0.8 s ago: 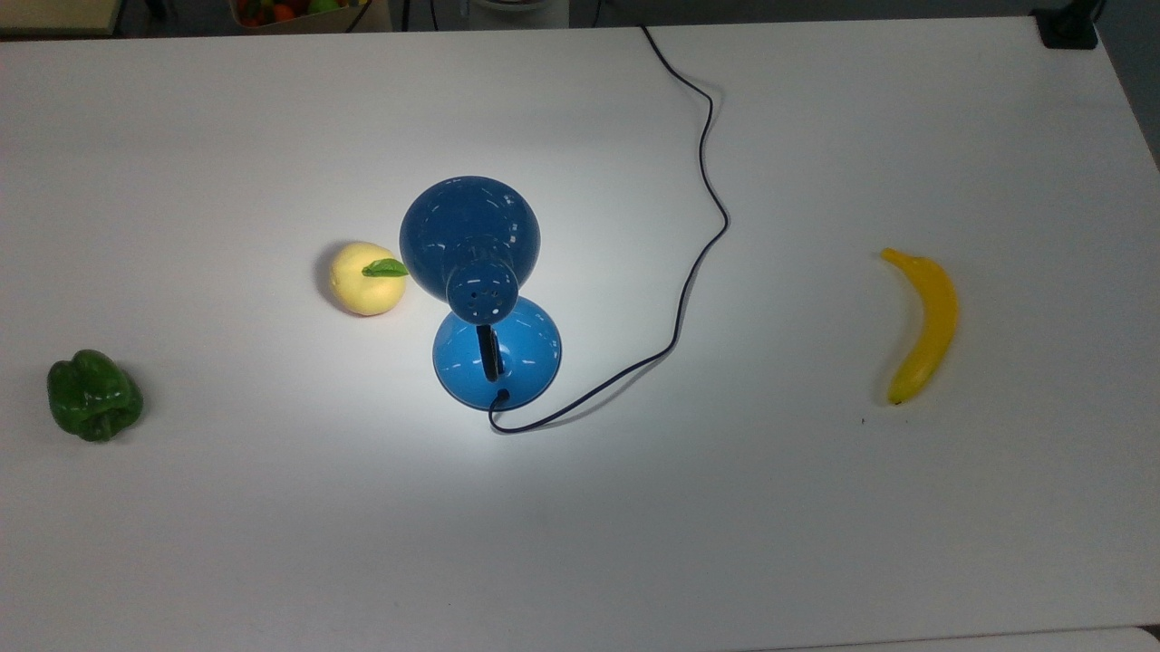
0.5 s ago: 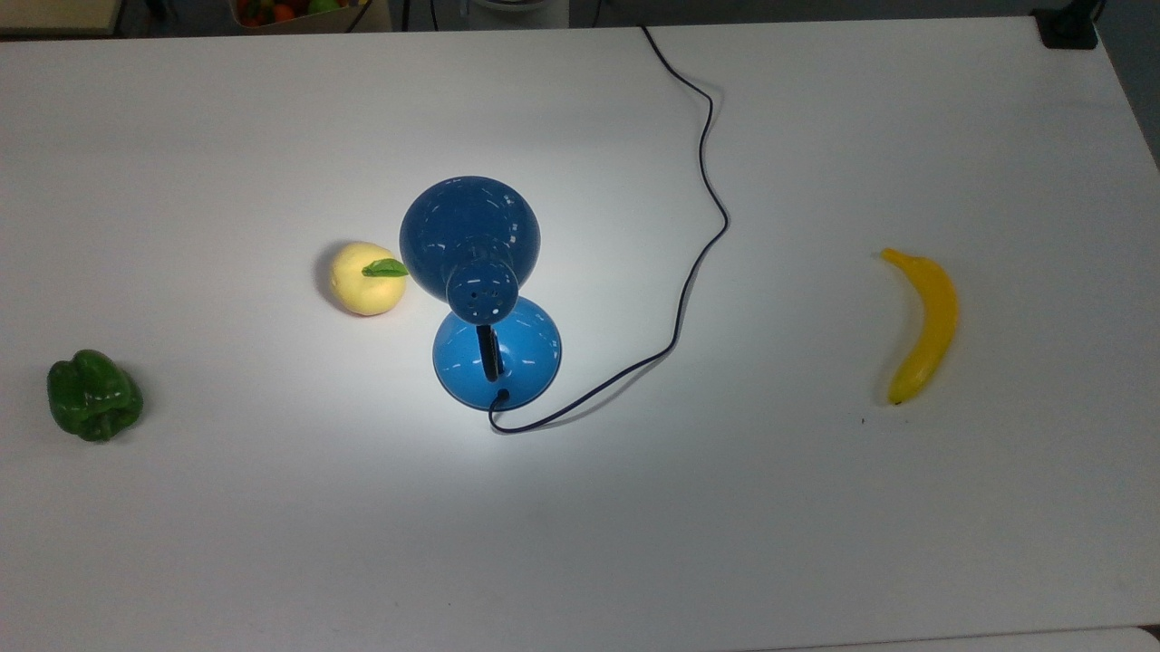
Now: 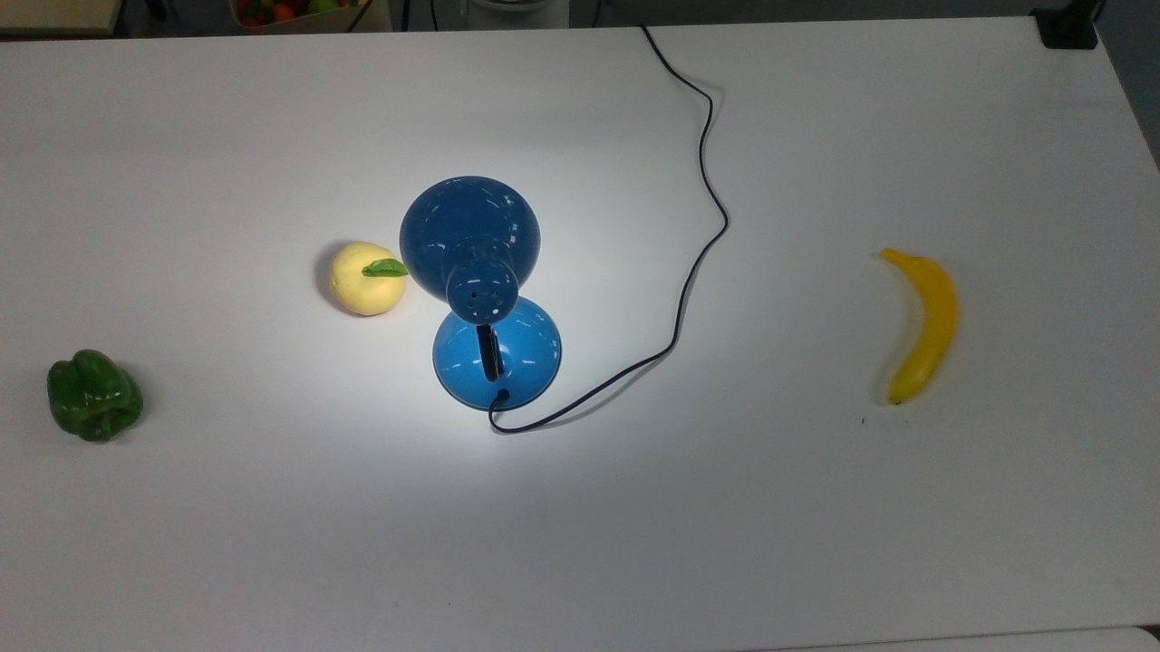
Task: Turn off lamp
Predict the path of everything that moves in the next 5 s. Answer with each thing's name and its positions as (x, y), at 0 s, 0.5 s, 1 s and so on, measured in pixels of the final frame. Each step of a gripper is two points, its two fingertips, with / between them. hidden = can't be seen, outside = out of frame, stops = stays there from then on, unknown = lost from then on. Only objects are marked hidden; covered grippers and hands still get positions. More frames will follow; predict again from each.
robot gripper: outside outside (388, 4)/(435, 4) (408, 42)/(432, 42) (428, 111)/(437, 111) (440, 177)/(449, 177) (449, 221)/(458, 221) (457, 255)/(466, 255) (472, 279)/(481, 279) (483, 296)/(491, 296) (486, 307)/(493, 307)

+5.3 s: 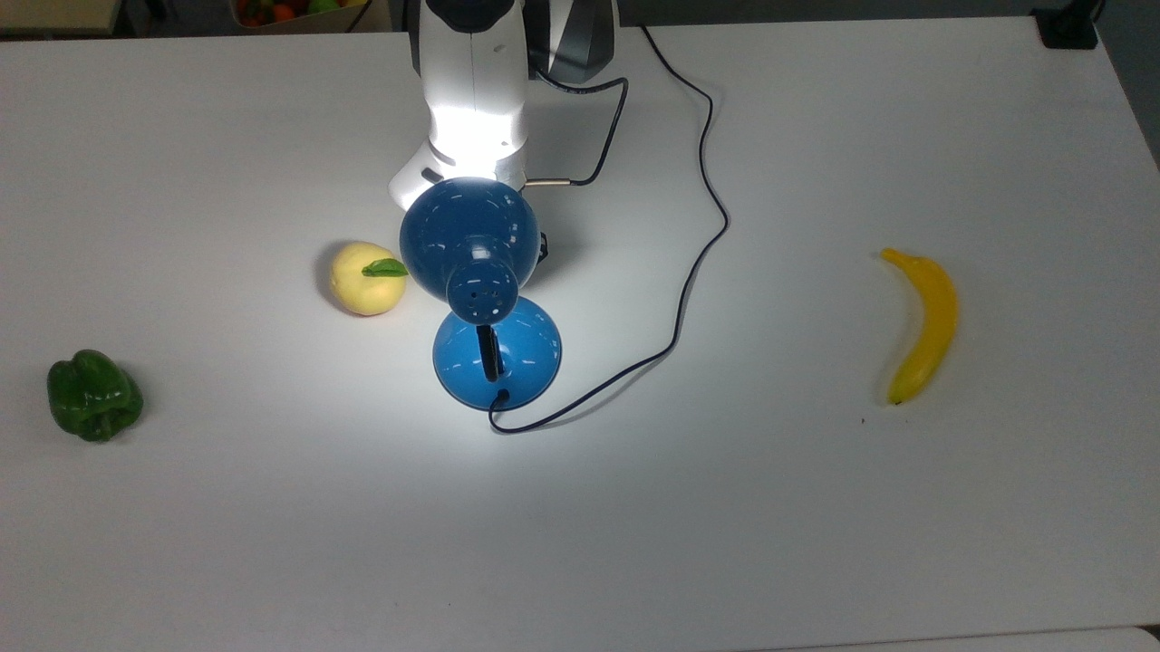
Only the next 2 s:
robot gripper: (486, 310)/(493, 310) (485, 302)/(492, 302) (484, 289)/(491, 289) (478, 218)/(487, 218) (456, 120)/(465, 120)

